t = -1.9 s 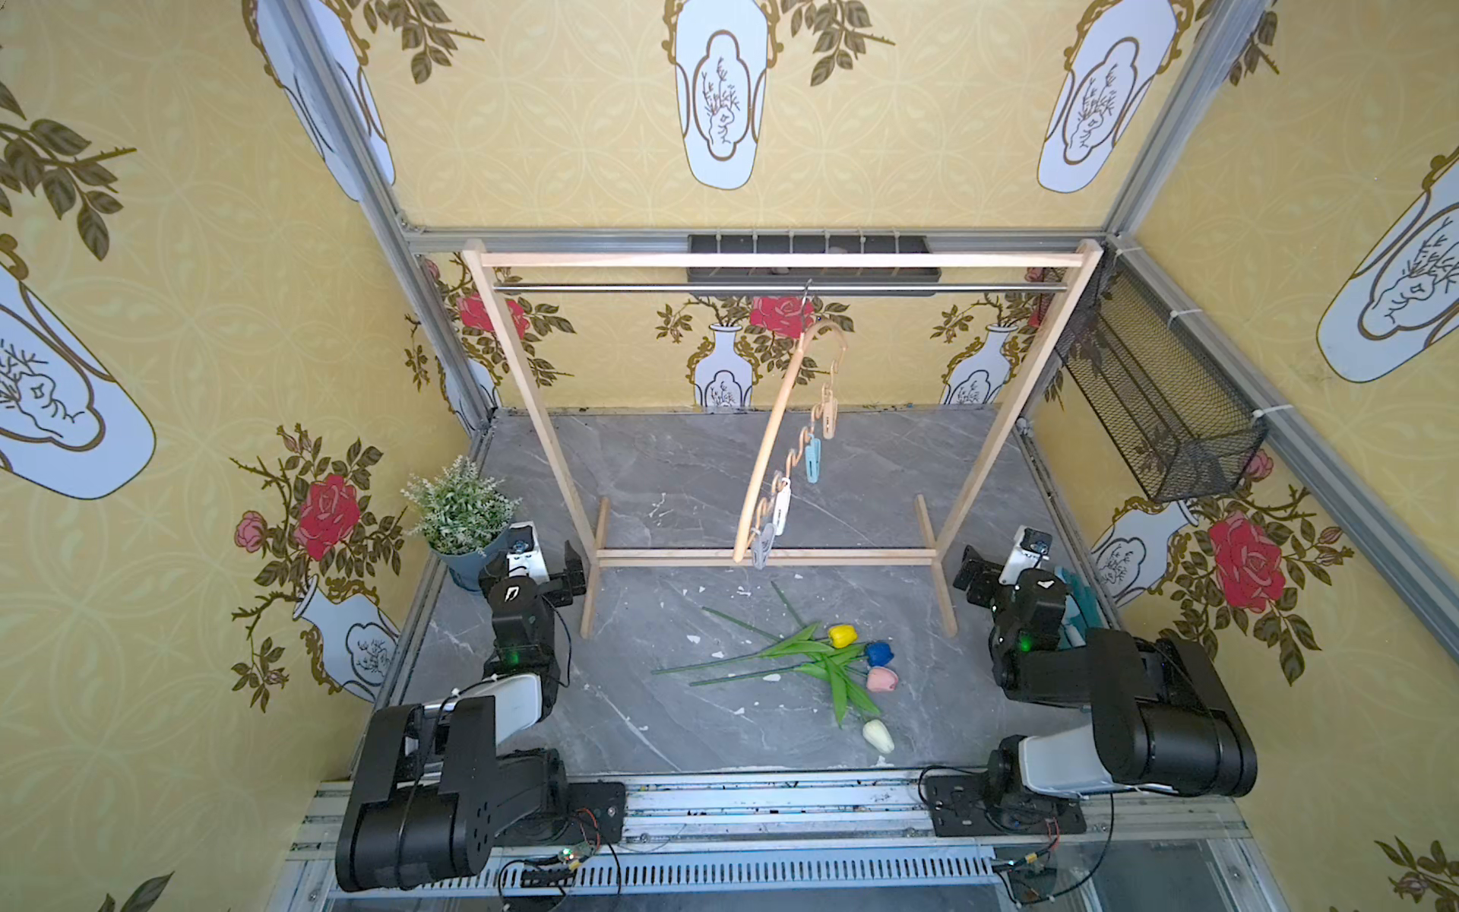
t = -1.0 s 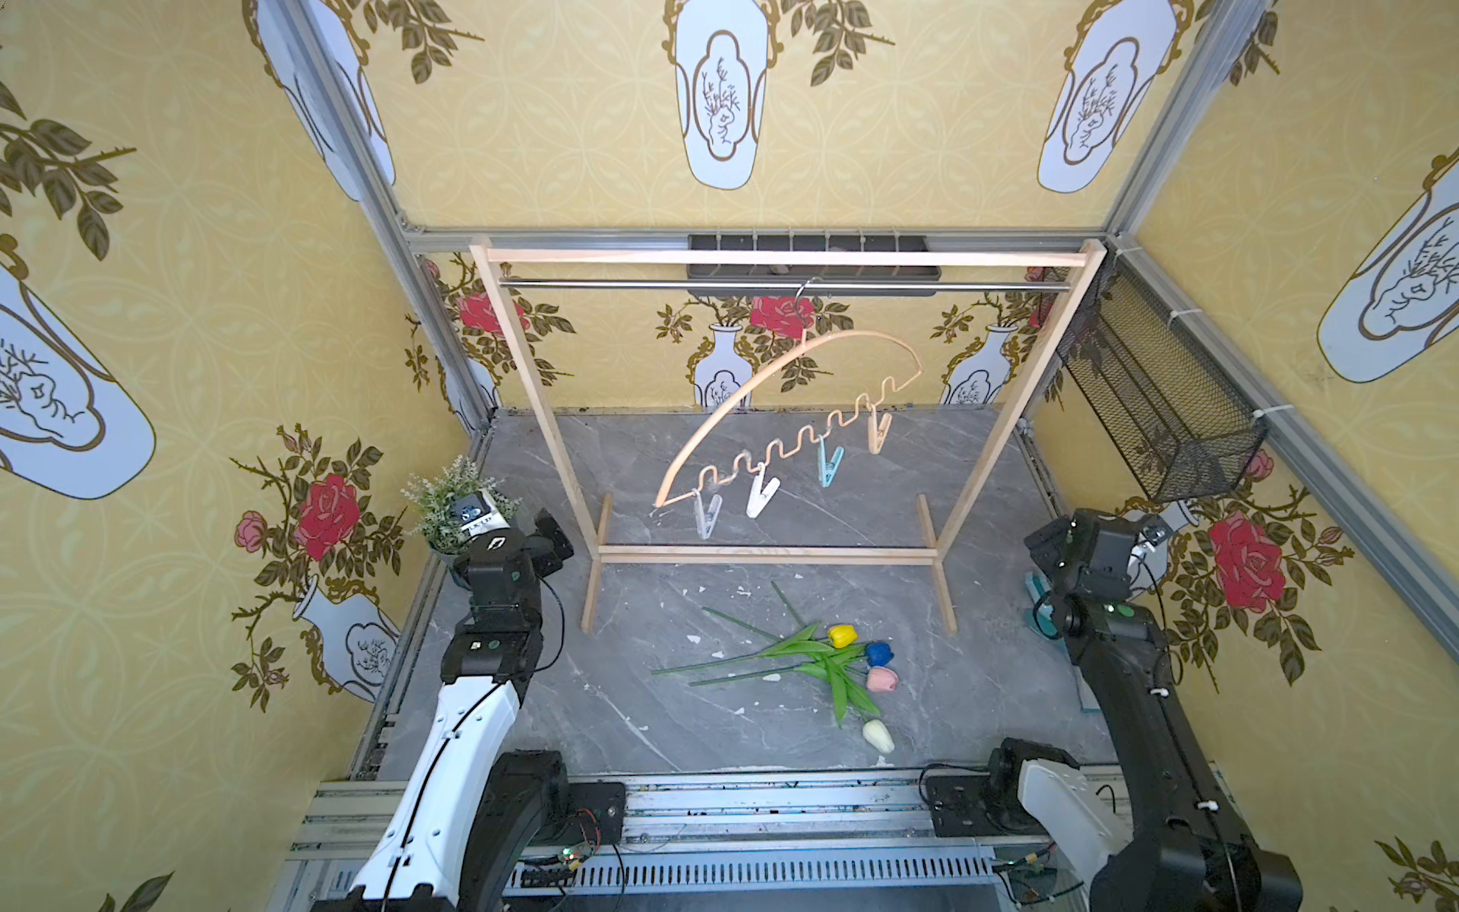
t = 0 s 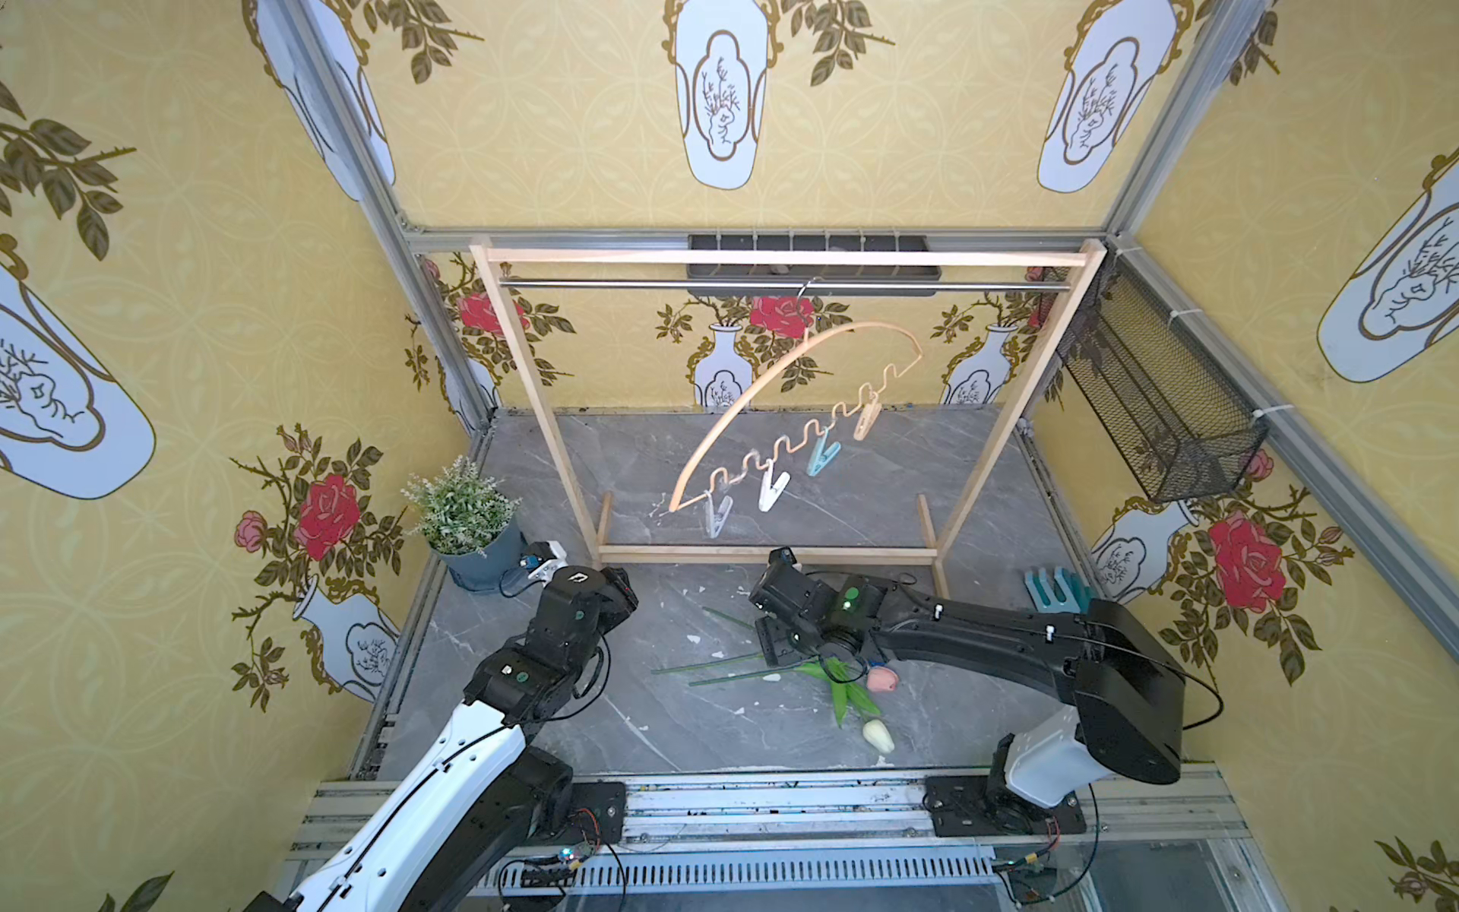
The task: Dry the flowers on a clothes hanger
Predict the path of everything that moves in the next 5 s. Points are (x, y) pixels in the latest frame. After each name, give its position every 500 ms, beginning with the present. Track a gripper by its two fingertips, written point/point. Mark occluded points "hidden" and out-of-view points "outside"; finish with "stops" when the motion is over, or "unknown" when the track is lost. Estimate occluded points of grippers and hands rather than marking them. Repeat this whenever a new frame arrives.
yellow tulip: (789, 648) (789, 648) (789, 648) (789, 650) (780, 644) (772, 637) (752, 626) (741, 637) (737, 645) stops
peach clothes hanger with pegs: (789, 410) (782, 405) (784, 408) (793, 410) (806, 412) (818, 415) stops
peach clothes peg: (866, 420) (836, 394) (819, 381) (816, 378) (801, 382) (785, 385) (749, 393) (734, 391) (717, 417) (720, 408) (734, 399)
light blue clothes peg: (821, 456) (805, 431) (802, 425) (807, 424) (802, 426) (797, 428) (780, 435) (777, 428) (766, 448) (766, 445) (772, 437)
robot's left gripper: (592, 595)/(623, 572) (609, 599)/(630, 584) (597, 625)/(612, 610) (597, 634)/(611, 618) (601, 634)/(613, 620) (608, 619)/(621, 605) (658, 575)/(672, 565) (680, 583)/(692, 576) (703, 578)/(704, 578) (702, 574)/(718, 567) (709, 574)/(723, 569)
robot's right gripper: (765, 641)/(807, 627) (795, 614)/(816, 611) (739, 652)/(751, 641) (741, 665)/(751, 651) (734, 644)/(735, 642) (735, 622)/(736, 621) (712, 590)/(713, 589) (702, 596)/(703, 595) (715, 600)/(716, 599) (724, 593)/(725, 593) (730, 591)/(731, 591)

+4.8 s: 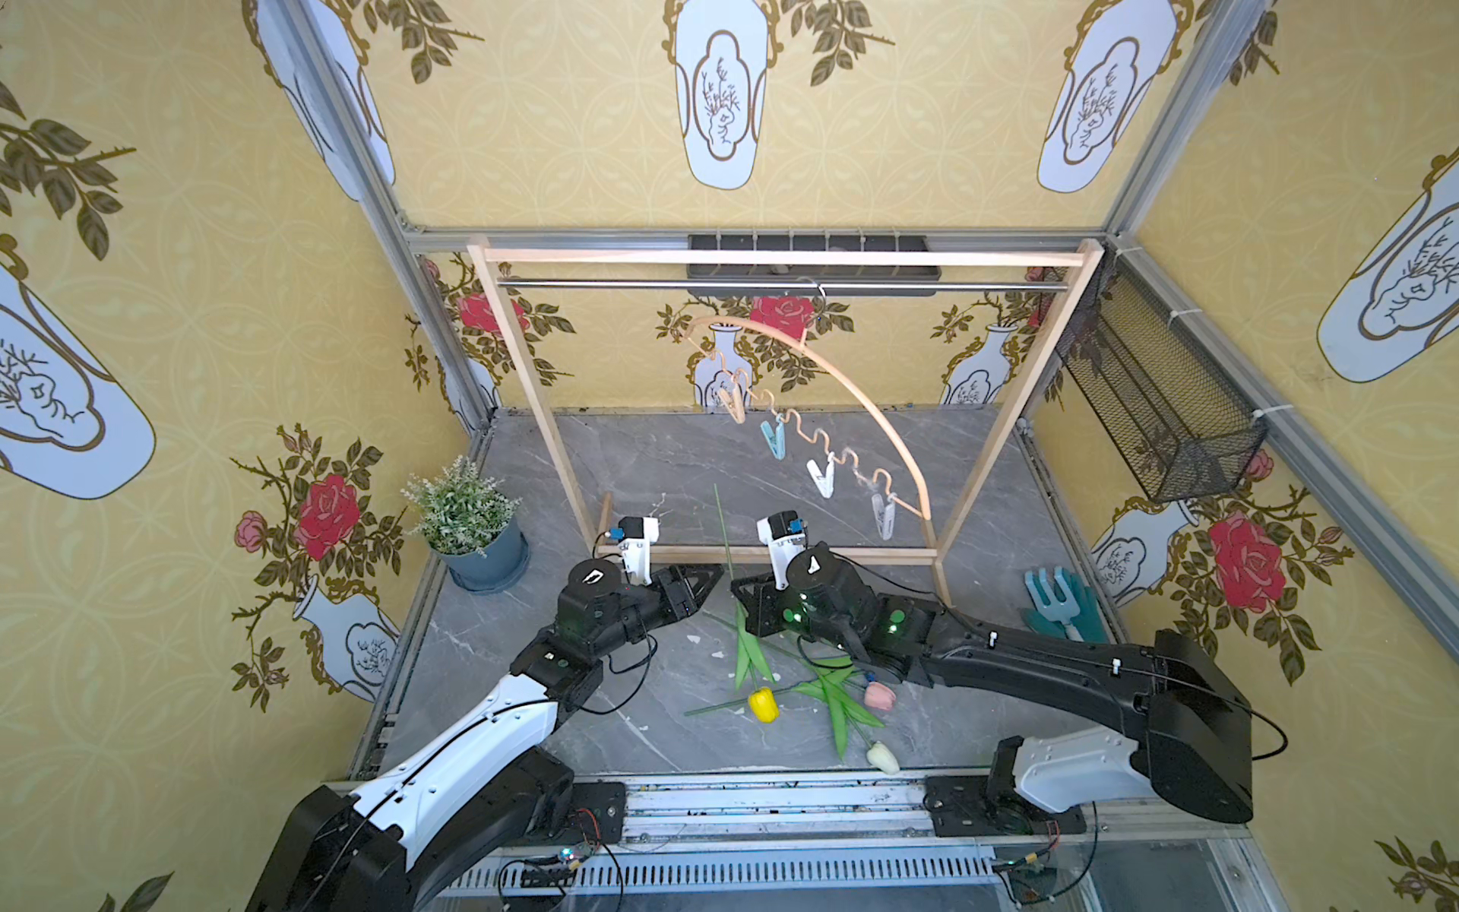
yellow tulip: (745, 645) (744, 655) (743, 659) (748, 663) (750, 661) (754, 663) (751, 665) (751, 666) (762, 669) (820, 656) (882, 534)
peach clothes peg: (732, 401) (739, 396) (768, 385) (772, 374) (782, 376) (778, 384) stops
robot's left gripper: (708, 575)/(721, 569) (718, 572)/(723, 570) (726, 571)/(727, 570) (748, 575)/(749, 575) (748, 571)/(748, 571) (747, 571)/(748, 571) (746, 575)/(746, 575) (745, 575)/(746, 575) (736, 559)/(743, 559) (692, 473)/(715, 473) (702, 423)/(730, 424)
robot's right gripper: (732, 586)/(733, 586) (724, 596)/(725, 596) (728, 604)/(746, 601) (749, 605)/(760, 604) (746, 587)/(752, 587) (739, 591)/(743, 590) (742, 595)/(745, 595) (740, 595)/(742, 595) (748, 598)/(748, 598) (824, 584)/(825, 584) (883, 463)/(883, 463)

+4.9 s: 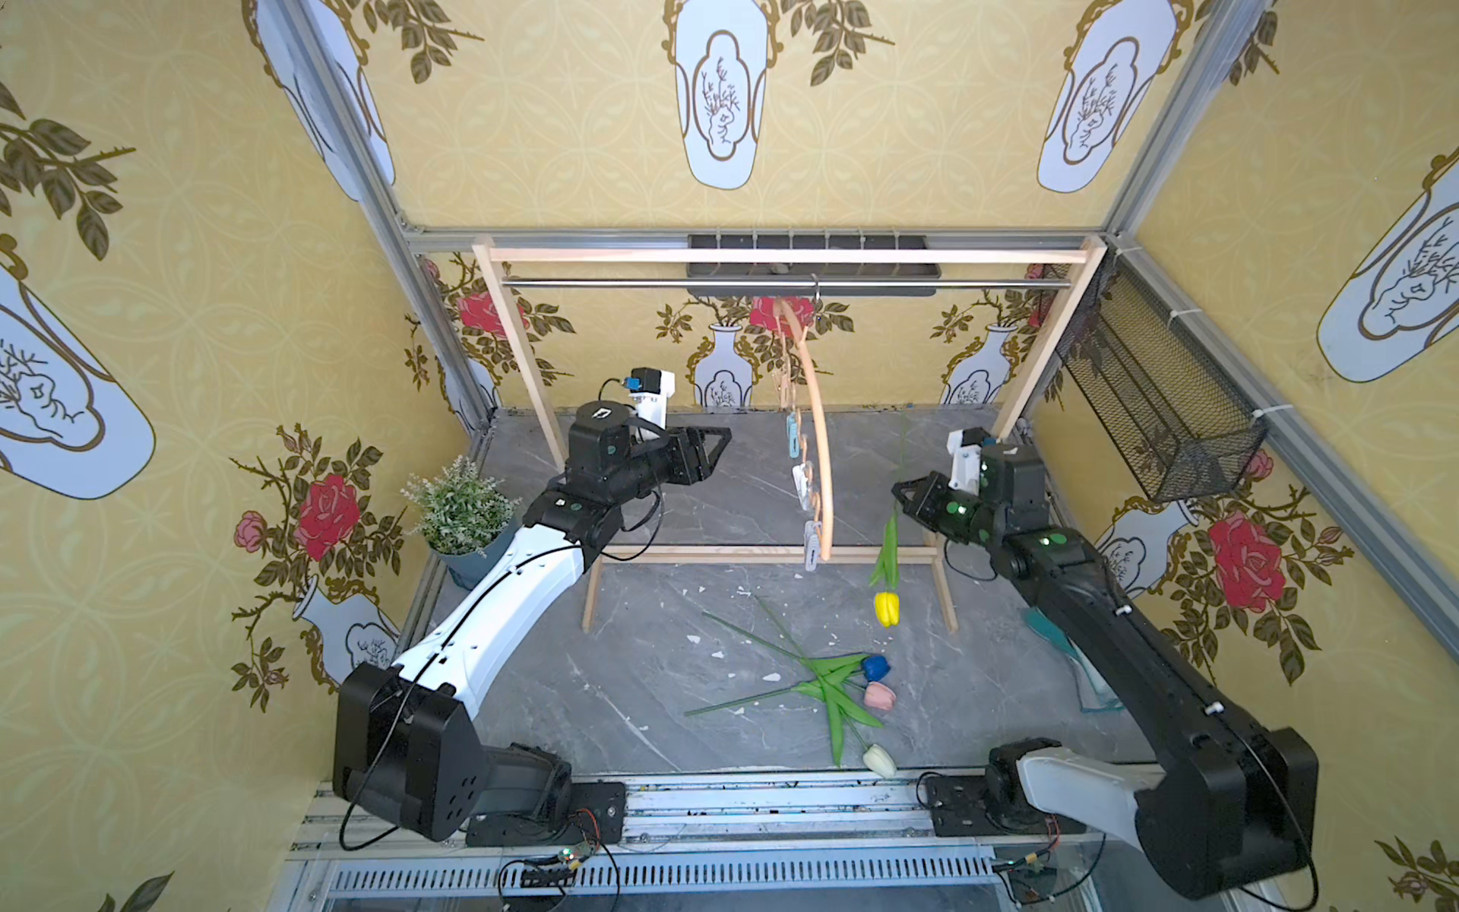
yellow tulip: (889, 543) (852, 499) (832, 473) (826, 463) (828, 463) (830, 463) (823, 466) (813, 471) (804, 480) (782, 494) (768, 488)
peach clothes peg: (787, 390) (788, 385) (788, 380) (785, 376) (778, 375) (770, 374) (759, 375) (747, 377) stops
robot's left gripper: (700, 432)/(728, 432) (699, 407)/(725, 408) (716, 399)/(741, 406) (723, 387)/(751, 400) (743, 384)/(770, 400) (744, 381)/(772, 398) (746, 378)/(774, 395) (750, 377)/(770, 389) stops
robot's right gripper: (893, 488)/(895, 488) (834, 427)/(835, 427) (818, 403)/(819, 403) (804, 407)/(805, 407) (823, 406)/(825, 406) (806, 407)/(808, 407) (798, 407)/(799, 407) (784, 414)/(785, 414) (785, 423)/(786, 423) (772, 433)/(773, 434) (759, 429)/(760, 429)

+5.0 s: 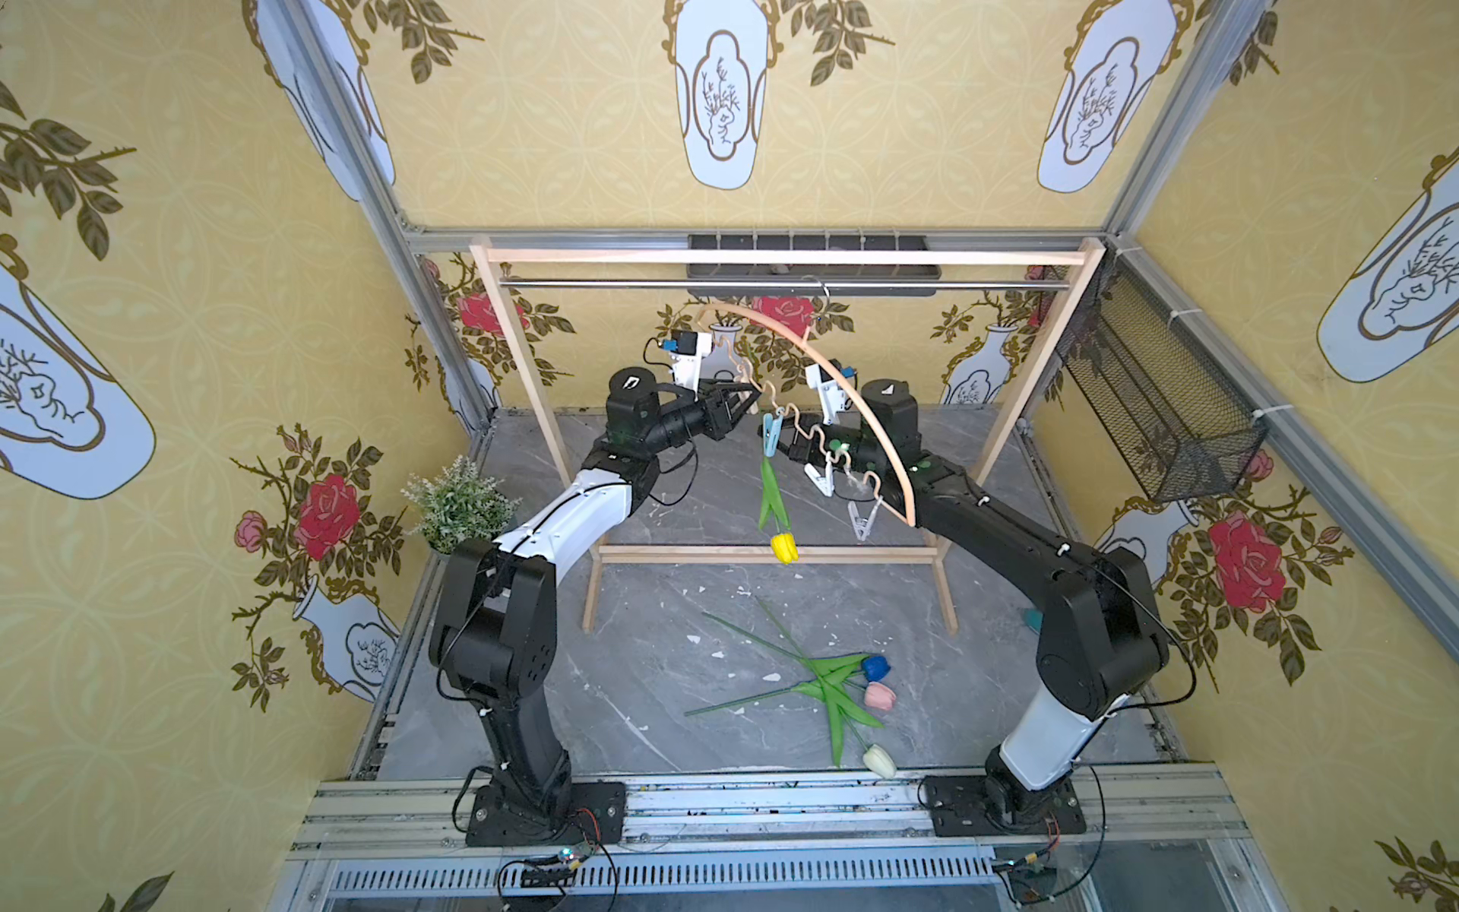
yellow tulip: (768, 488) (761, 481) (760, 483) (755, 484) (756, 489) (764, 492) (773, 483) (782, 472) (791, 461) (812, 413) (839, 461)
peach clothes hanger with pegs: (816, 404) (814, 401) (812, 404) (806, 408) (814, 409) (825, 416) (828, 422) (828, 429) (828, 435) (805, 415) (793, 417)
peach clothes peg: (743, 388) (741, 388) (740, 390) (739, 390) (742, 393) (747, 400) (763, 402) (781, 403) (800, 404) (821, 383) (862, 420)
light blue clothes peg: (770, 433) (766, 433) (765, 435) (760, 437) (765, 443) (772, 446) (781, 449) (792, 451) (802, 454) (809, 424) (821, 451)
robot's left gripper: (751, 384)/(759, 387) (750, 384)/(758, 386) (751, 384)/(758, 387) (750, 385)/(757, 387) (750, 387)/(759, 390) (735, 397)/(758, 403) (711, 432)/(741, 439) (682, 474)/(716, 476) (635, 561)/(675, 548) (664, 594)/(712, 587) (680, 590)/(717, 580)
robot's right gripper: (759, 429)/(760, 429) (755, 421)/(755, 422) (754, 422)/(754, 422) (748, 423)/(748, 423) (753, 425)/(754, 425) (759, 429)/(759, 429) (766, 448)/(772, 449) (792, 490)/(806, 493) (770, 629)/(797, 622) (793, 641)/(819, 640) (813, 653)/(835, 652)

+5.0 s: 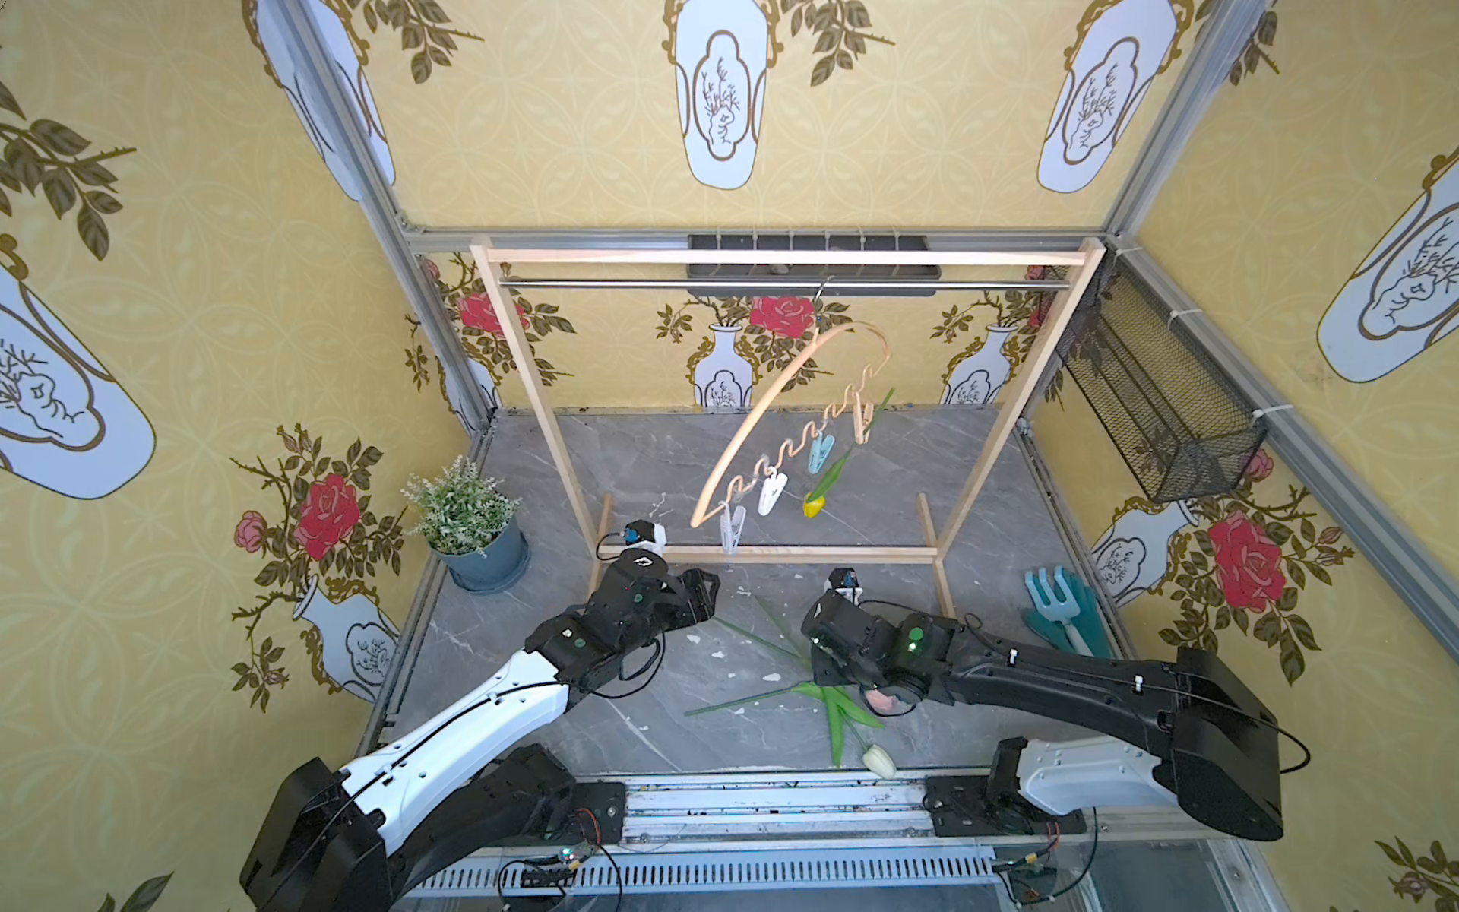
yellow tulip: (839, 461) (865, 446) (856, 448) (843, 444) (830, 439) (815, 432) (798, 435) (791, 434) (776, 437) (756, 444) (755, 446)
white tulip: (834, 698) (834, 696) (818, 690) (785, 681) (765, 677) (760, 672) (762, 668) (763, 667) (792, 652) (847, 593) (857, 531)
peach clothes hanger with pegs: (793, 417) (795, 407) (791, 405) (790, 409) (791, 415) (801, 423) (810, 428) (823, 427) (833, 425) stops
peach clothes peg: (862, 420) (881, 418) (877, 415) (866, 404) (850, 398) (836, 393) (818, 389) (807, 388) (792, 388) (771, 388) (763, 390)
robot's left gripper: (680, 590)/(717, 580) (686, 597)/(714, 589) (697, 600)/(723, 593) (723, 587)/(747, 585) (737, 591)/(750, 590) (740, 581)/(741, 581) (743, 580)/(745, 579) (742, 578)/(743, 577) (703, 525)/(724, 519) (725, 438)/(752, 445) (761, 440)/(788, 456)
robot's right gripper: (813, 653)/(835, 652) (795, 660)/(811, 656) (791, 637)/(793, 637) (764, 620)/(765, 619) (743, 614)/(744, 614) (746, 627)/(759, 622) (752, 634)/(763, 630) (750, 622)/(751, 622) (775, 620)/(776, 620) (871, 543)/(872, 543) (854, 479)/(855, 479)

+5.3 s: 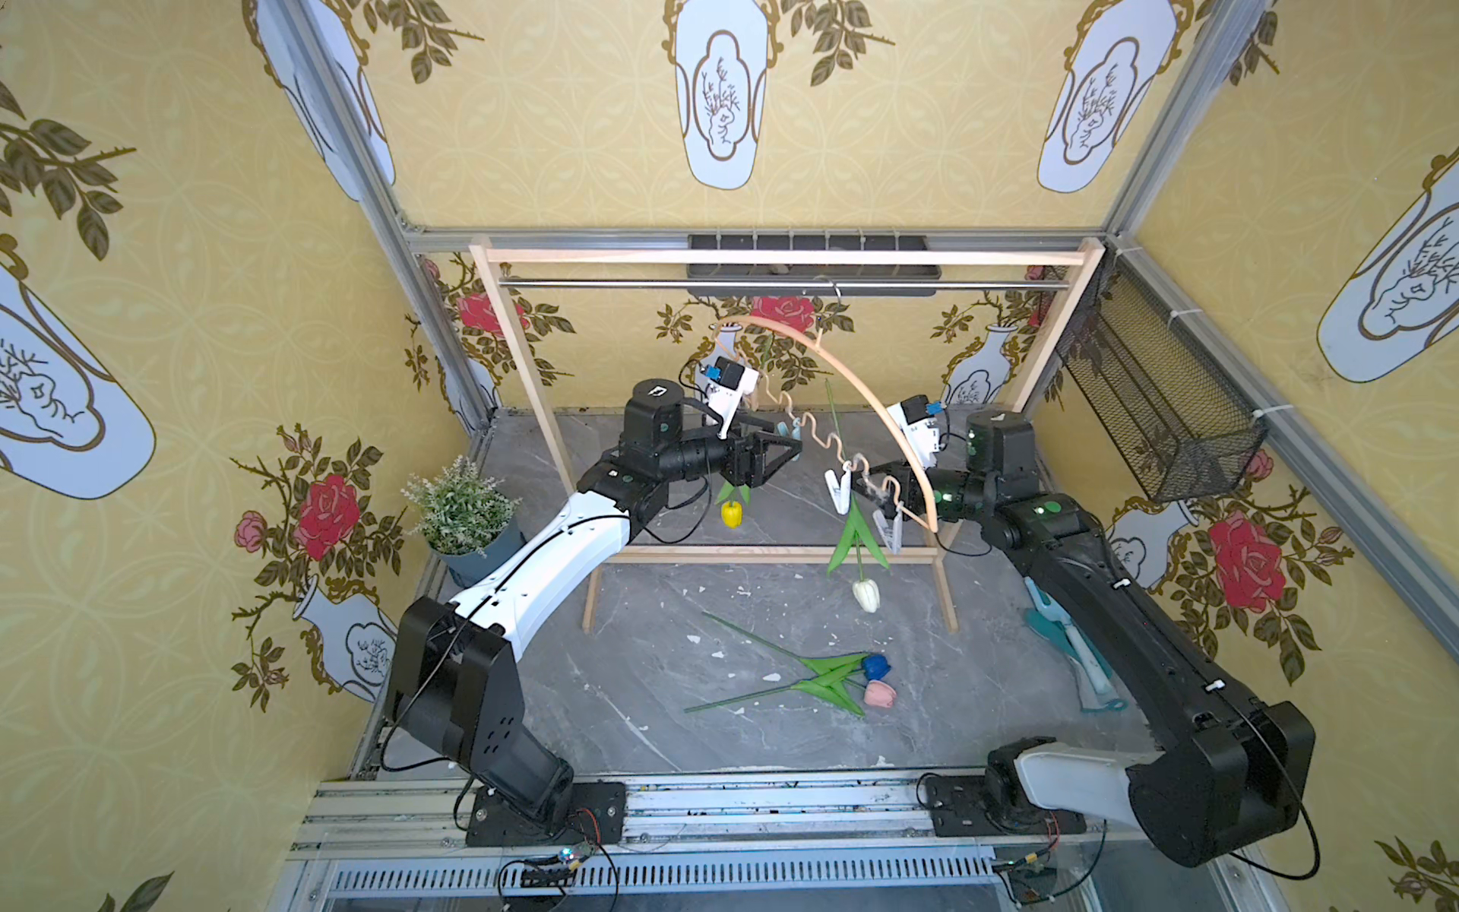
yellow tulip: (739, 461) (766, 440) (775, 439) (784, 438) (788, 438) (777, 437) (753, 445) (736, 458) (744, 452) stops
white tulip: (853, 524) (846, 529) (841, 530) (836, 531) (832, 532) (836, 537) (828, 534) (808, 522) (802, 520) stops
peach clothes hanger with pegs: (837, 420) (837, 420) (824, 423) (810, 426) (803, 426) (805, 426) (820, 422) (835, 416) stops
peach clothes peg: (755, 394) (780, 388) (790, 385) (800, 382) (801, 381) (788, 383) (766, 390) (750, 396) stops
robot's right gripper: (848, 479)/(849, 479) (835, 484)/(835, 484) (829, 482)/(829, 482) (824, 486)/(824, 485) (820, 487)/(820, 487) (819, 491)/(819, 491) (830, 504)/(831, 504) (808, 480)/(808, 480) stops

